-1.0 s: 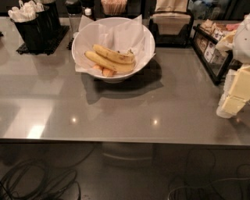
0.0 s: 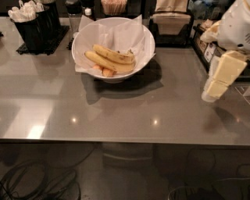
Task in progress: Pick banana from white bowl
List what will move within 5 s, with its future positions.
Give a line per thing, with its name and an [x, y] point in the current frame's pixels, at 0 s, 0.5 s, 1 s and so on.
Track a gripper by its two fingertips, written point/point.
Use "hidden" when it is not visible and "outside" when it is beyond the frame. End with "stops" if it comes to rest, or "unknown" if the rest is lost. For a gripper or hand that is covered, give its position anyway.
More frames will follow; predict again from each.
spotted yellow banana: [114, 55] [114, 55] [114, 55] [114, 55] [114, 55] [114, 55] [114, 55] [113, 55] [114, 55] [113, 49] [111, 41]
robot gripper: [208, 99]/[202, 38] [175, 74]/[164, 24] [143, 58]/[132, 16] [126, 58]/[117, 22] [117, 58]/[111, 29] [117, 60]/[115, 37] [117, 62]/[116, 44] [116, 64]/[116, 50] [116, 64]/[117, 52] [117, 58]/[118, 46] [116, 54]/[117, 40]

